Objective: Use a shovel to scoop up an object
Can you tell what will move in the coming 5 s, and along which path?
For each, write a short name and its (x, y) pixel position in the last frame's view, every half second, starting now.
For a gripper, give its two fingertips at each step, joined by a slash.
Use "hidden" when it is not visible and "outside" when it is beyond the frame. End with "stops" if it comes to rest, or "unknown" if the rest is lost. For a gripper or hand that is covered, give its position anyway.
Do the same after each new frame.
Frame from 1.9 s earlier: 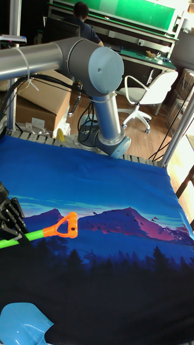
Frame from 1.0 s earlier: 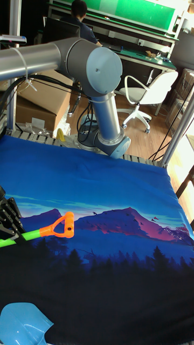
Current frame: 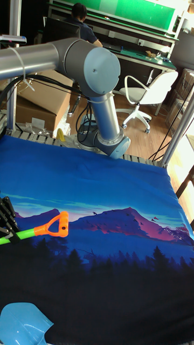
green and orange toy shovel: (28, 234) (27, 235) (27, 236) (27, 235) (27, 233) (27, 233) (26, 236) (27, 238) (28, 240) (27, 242) (27, 245)
black two-finger gripper: (17, 242)/(20, 234) (16, 244)/(19, 236) (15, 245)/(18, 237) (16, 243)/(19, 235) (16, 242)/(20, 234) (16, 242)/(20, 234) (14, 244)/(19, 236) (15, 246)/(20, 238) (16, 248)/(21, 240) (14, 250)/(20, 241) (14, 252)/(19, 243)

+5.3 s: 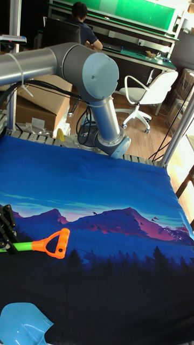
green and orange toy shovel: (27, 246) (29, 248) (30, 249) (32, 253) (33, 258) (34, 263) (34, 269) (35, 276) (35, 283) (36, 291) (36, 296)
black two-finger gripper: (14, 254)/(19, 245) (16, 255)/(22, 246) (19, 256)/(24, 247) (21, 260)/(26, 251) (22, 264)/(29, 255) (23, 269)/(30, 260) (24, 274)/(31, 265) (24, 279)/(31, 270) (26, 283)/(36, 271) (28, 287)/(43, 269) (30, 288)/(47, 268)

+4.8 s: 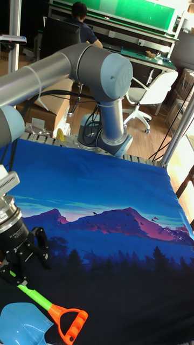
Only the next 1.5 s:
black two-finger gripper: (30, 290)/(48, 268) (29, 285)/(43, 269) (27, 279)/(37, 269) (25, 273)/(31, 270)

